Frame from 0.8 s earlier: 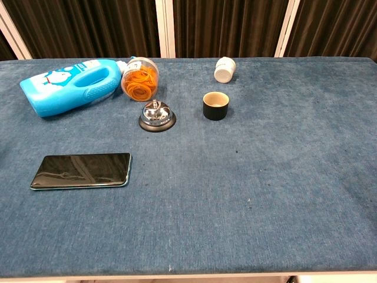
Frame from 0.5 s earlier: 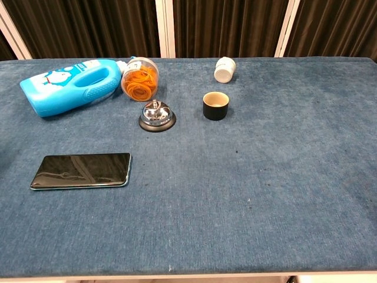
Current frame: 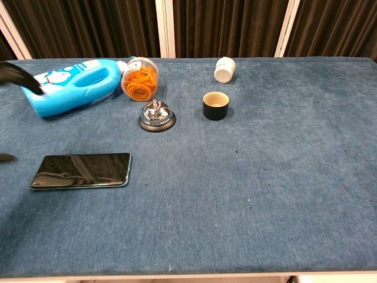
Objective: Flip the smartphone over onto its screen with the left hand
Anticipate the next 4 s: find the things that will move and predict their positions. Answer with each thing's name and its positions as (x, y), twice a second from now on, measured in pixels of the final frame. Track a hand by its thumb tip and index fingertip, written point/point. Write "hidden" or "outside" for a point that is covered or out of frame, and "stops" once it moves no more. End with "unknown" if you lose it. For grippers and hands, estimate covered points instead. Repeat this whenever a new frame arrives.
light blue smartphone: (83, 171) (83, 171) (83, 171) (82, 168) (78, 155) (76, 158) (81, 163) (85, 165) (85, 165)
left robot hand: (16, 158)/(42, 93) (53, 178)/(72, 127) (80, 193)/(94, 152) (83, 190)/(94, 154) (79, 169)/(94, 147) (76, 167)/(93, 146) (69, 149)/(90, 123) (64, 135)/(89, 106) outside

